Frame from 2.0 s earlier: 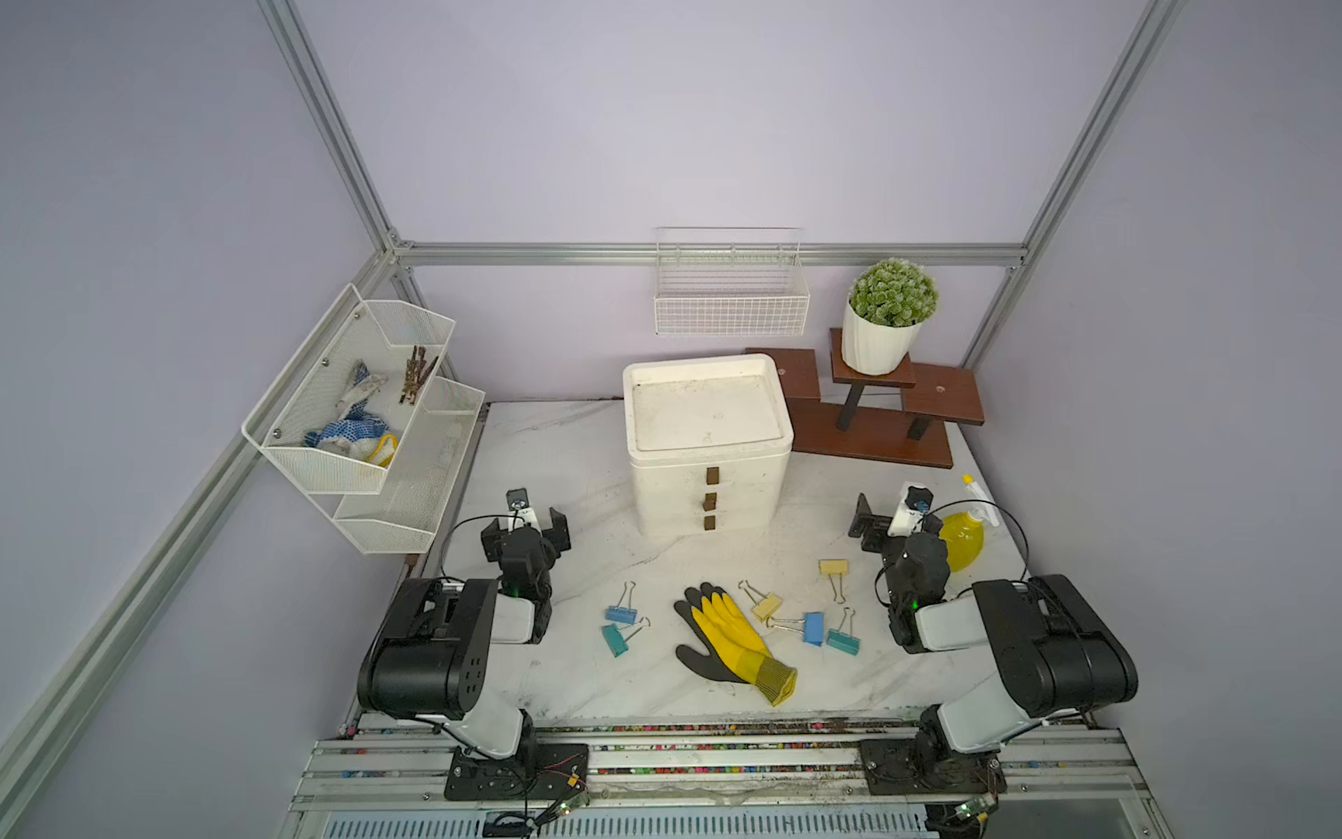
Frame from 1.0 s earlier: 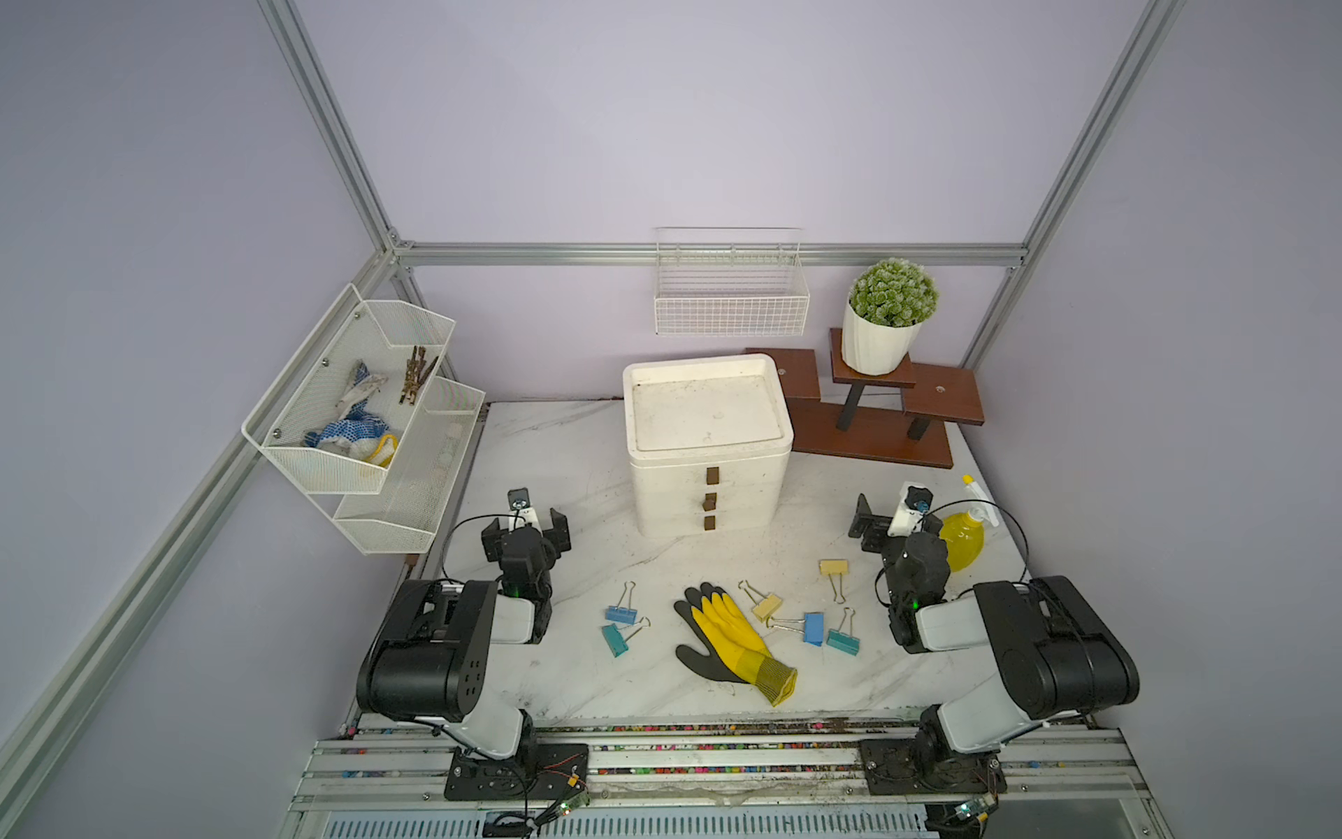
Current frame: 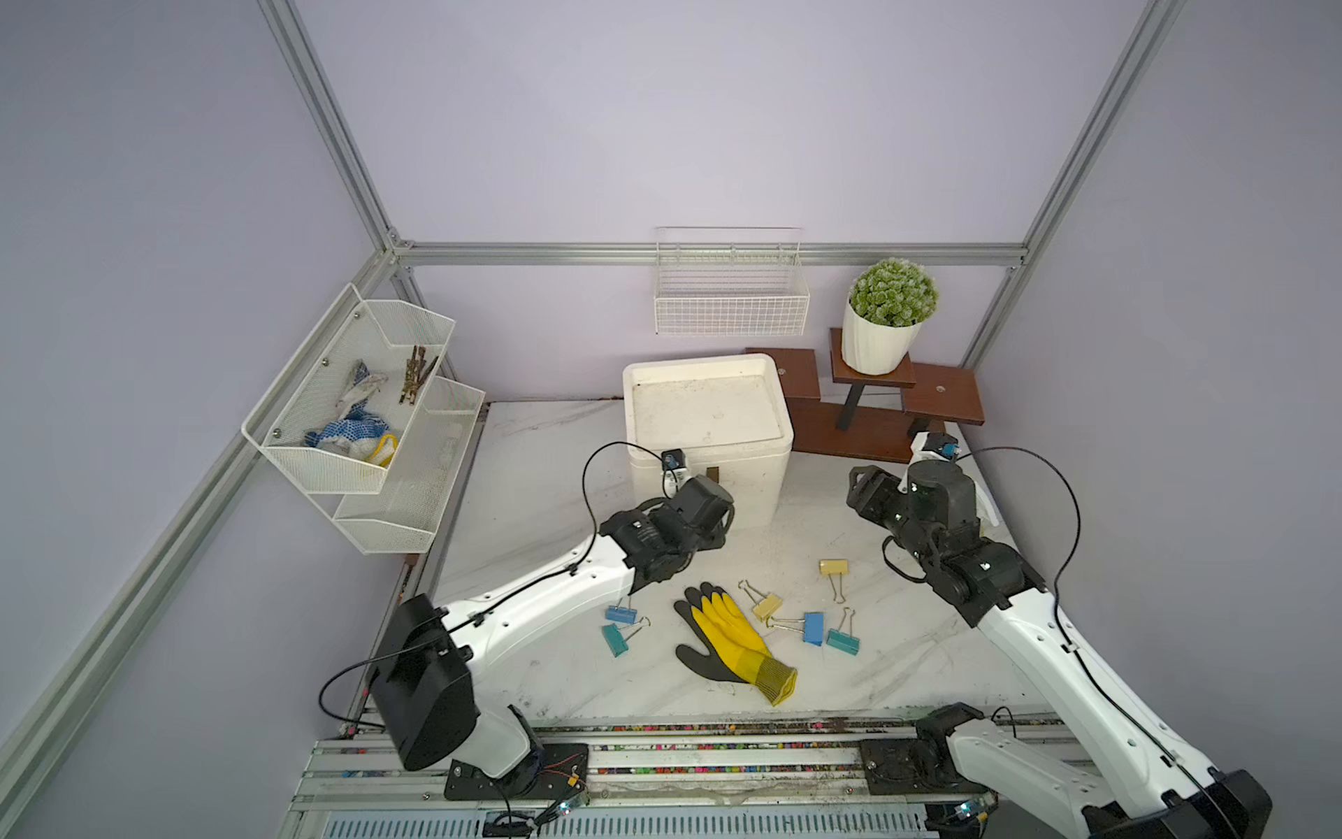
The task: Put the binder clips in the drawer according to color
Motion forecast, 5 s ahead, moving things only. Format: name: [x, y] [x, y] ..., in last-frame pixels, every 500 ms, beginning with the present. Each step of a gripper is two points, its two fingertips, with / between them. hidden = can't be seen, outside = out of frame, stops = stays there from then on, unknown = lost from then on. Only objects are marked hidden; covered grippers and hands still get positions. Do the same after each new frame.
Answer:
white top drawer: [711, 472] [711, 472] [711, 472] [711, 472] [711, 474] [714, 488] [717, 500] stops
yellow binder clip: [835, 573] [835, 573] [835, 573] [835, 573] [835, 573] [835, 573] [835, 573] [835, 573] [835, 573] [835, 573] [833, 534]
robot's left gripper: [680, 519]/[713, 513] [692, 493]/[728, 489] [696, 476]/[721, 475] [713, 474]/[714, 474] [713, 485]/[714, 484] [720, 520]/[722, 520] [727, 544]/[729, 544] [714, 555]/[759, 556] [668, 551]/[715, 548] [608, 551]/[653, 544] [550, 566]/[592, 550]
robot's right gripper: [852, 472]/[884, 487] [860, 480]/[895, 495] [861, 482]/[895, 496] [860, 483]/[894, 497] [860, 483]/[895, 497] [861, 489]/[896, 503] [842, 508]/[884, 522] [820, 549]/[862, 556] [817, 563]/[856, 567] [820, 565]/[848, 568] [840, 503]/[870, 508]

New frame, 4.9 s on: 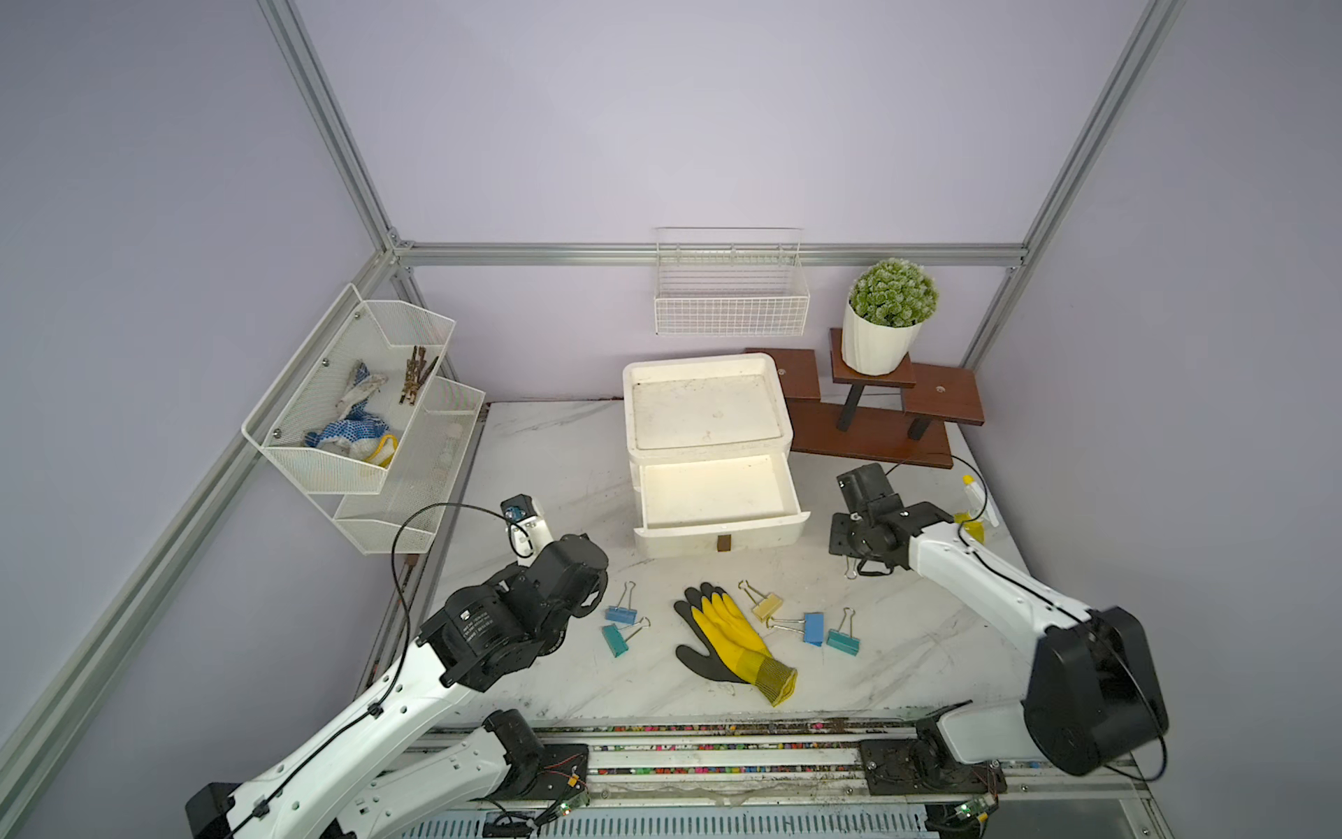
yellow binder clip: [849, 550] [770, 474] hidden hidden [747, 499] stops
yellow binder clip: [763, 602] [763, 602] [763, 602] [763, 602] [763, 602] [763, 602] [763, 602] [763, 602] [763, 600] [781, 590] [826, 532]
robot's left gripper: [547, 558]/[589, 542] [573, 565]/[613, 553] [581, 555]/[621, 544] [580, 551]/[621, 540] [578, 543]/[618, 532] [577, 540]/[618, 529] [579, 537]/[619, 526] stops
robot's right gripper: [835, 536]/[864, 540] [754, 444]/[785, 445] [729, 482]/[759, 480] [726, 492]/[768, 487] [799, 530]/[841, 525] [768, 606]/[810, 594] [745, 614]/[790, 594] [745, 617]/[783, 600] [755, 610]/[782, 602] [775, 598]/[803, 594] [826, 554]/[856, 561]

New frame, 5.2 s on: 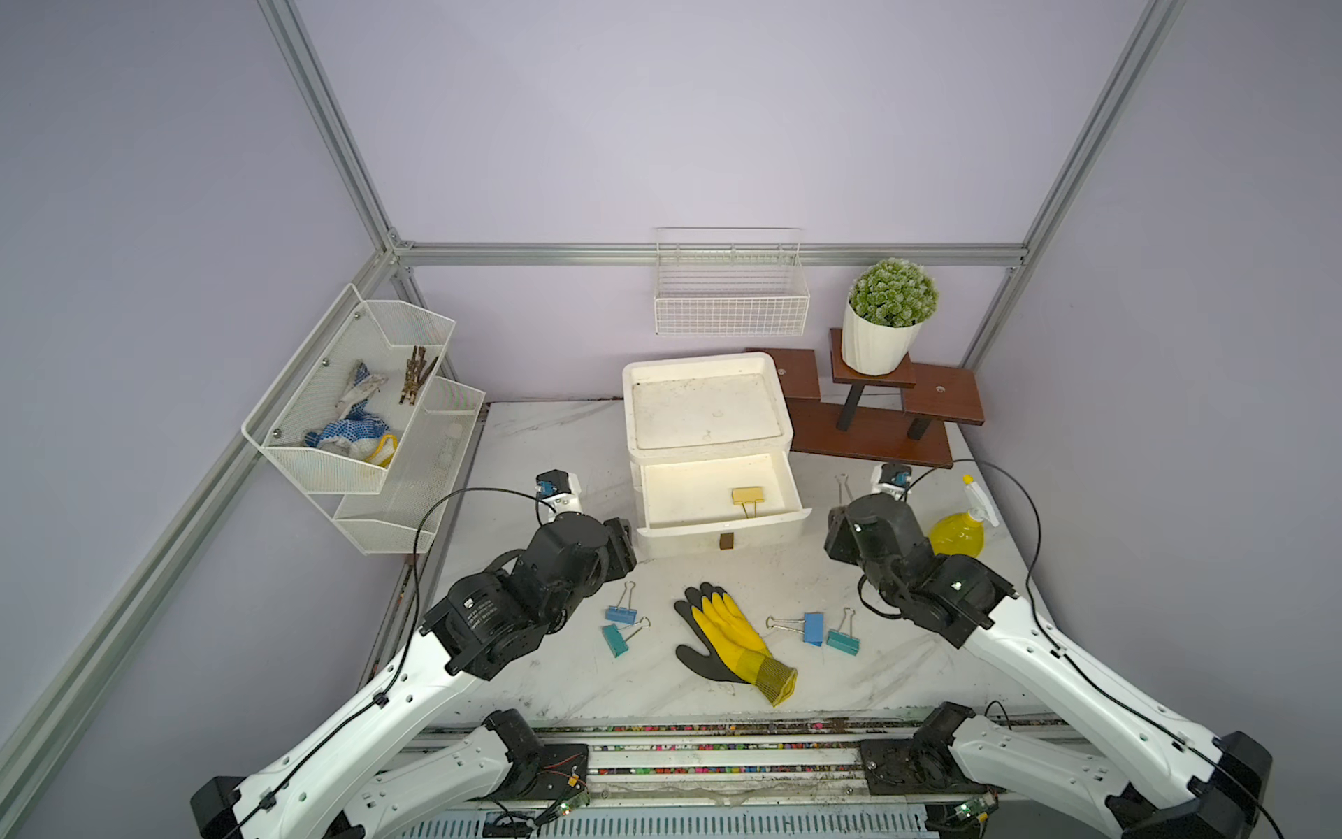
white top drawer: [719, 501] [719, 501] [719, 501] [719, 501] [719, 501] [713, 493] [715, 488] [718, 483] [718, 476] [713, 466] [713, 466]
yellow binder clip: [845, 508] [740, 480] [738, 495] [728, 514] [728, 514] [723, 508] [723, 501] [727, 494] [730, 485] hidden hidden
robot's left gripper: [591, 535]/[630, 525] [635, 562]/[675, 559] [688, 587]/[725, 588] [708, 573]/[745, 572] [715, 544]/[738, 541] [709, 532]/[731, 531] [720, 529]/[740, 530] [738, 522]/[767, 523] [740, 500]/[765, 499] [716, 477]/[741, 475] [708, 470]/[729, 468]
robot's right gripper: [831, 514]/[862, 522] [727, 493]/[758, 492] [724, 507]/[755, 505] [739, 486]/[786, 486] [800, 472]/[846, 479] [805, 491]/[849, 498] [811, 498]/[855, 505] [820, 502]/[862, 510] [825, 503]/[868, 511] [819, 514]/[859, 521] [804, 537]/[839, 542]

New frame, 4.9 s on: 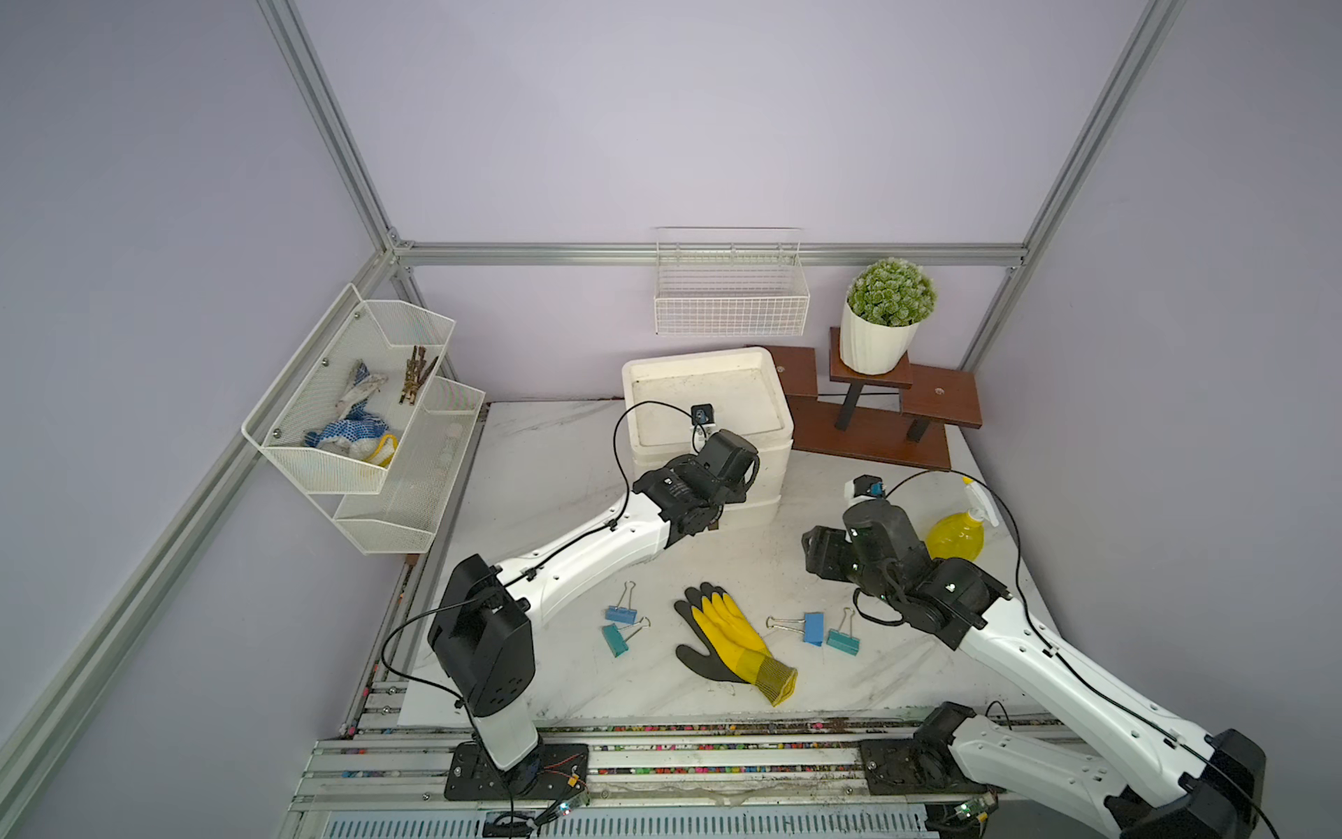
robot's left gripper: [706, 468]/[729, 466] [704, 480]/[729, 477] [709, 466]/[733, 463] [702, 514]/[737, 510] [707, 512]/[733, 508] [705, 505]/[728, 503] [709, 502]/[715, 502] [715, 507]/[715, 507] [721, 518]/[721, 518] [729, 539]/[730, 539] [729, 554]/[730, 554]

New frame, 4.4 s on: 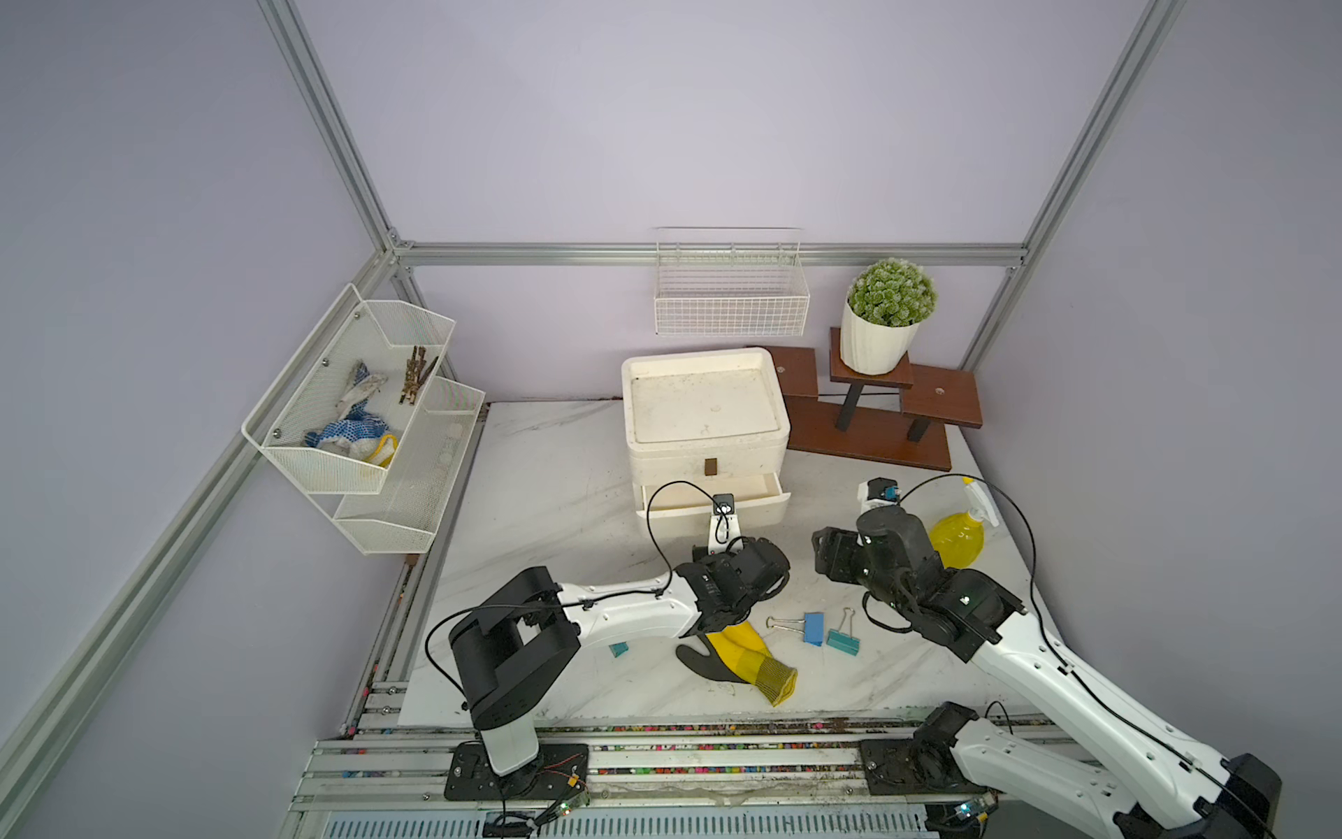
blue binder clip: [805, 627] [805, 627] [805, 627] [805, 627] [805, 627] [805, 627] [805, 627] [805, 627] [806, 625] [808, 620] [813, 569]
robot's left gripper: [726, 535]/[727, 535] [729, 552]/[730, 552] [731, 569]/[731, 569] [726, 575]/[727, 575] [714, 582]/[738, 580] [708, 587]/[743, 585] [652, 600]/[688, 590] [624, 589]/[658, 577] [623, 589]/[655, 577] [623, 586]/[652, 576] [584, 583]/[611, 567]
robot's right gripper: [814, 536]/[852, 542] [817, 536]/[855, 543] [819, 538]/[857, 546] [820, 542]/[858, 550] [822, 546]/[863, 561] [828, 572]/[859, 608] [829, 601]/[849, 661] [820, 609]/[830, 666] [814, 603]/[820, 656] [810, 617]/[814, 646] [836, 552]/[840, 583]

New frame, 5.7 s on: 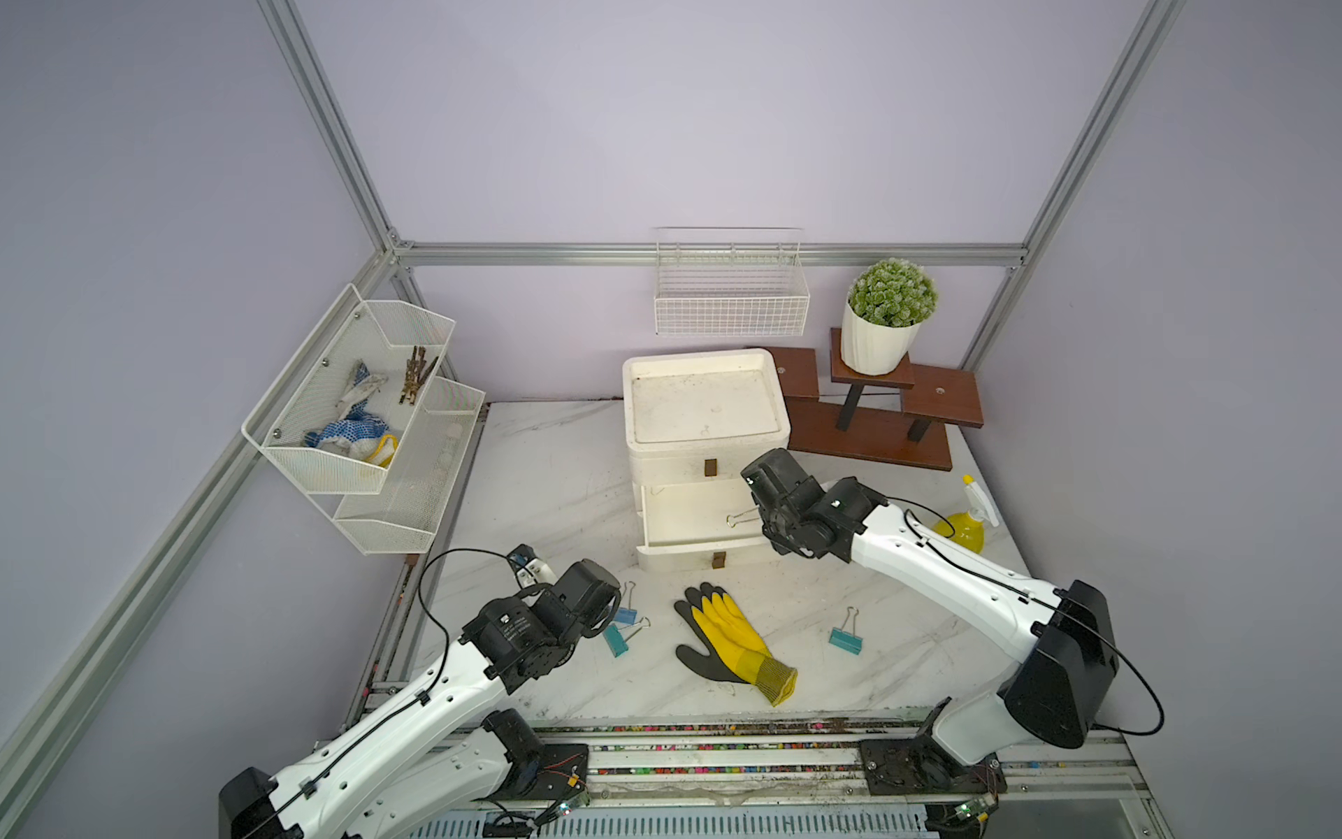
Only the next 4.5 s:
robot's left gripper: [566, 611]/[591, 591] [570, 610]/[595, 590] [573, 619]/[598, 591] [583, 599]/[611, 572] [597, 615]/[635, 604] stops
robot's right gripper: [766, 494]/[778, 522] [753, 502]/[763, 529] [749, 489]/[763, 531] [783, 506]/[812, 546] [781, 495]/[822, 522] [782, 494]/[823, 521] [793, 499]/[832, 526] stops

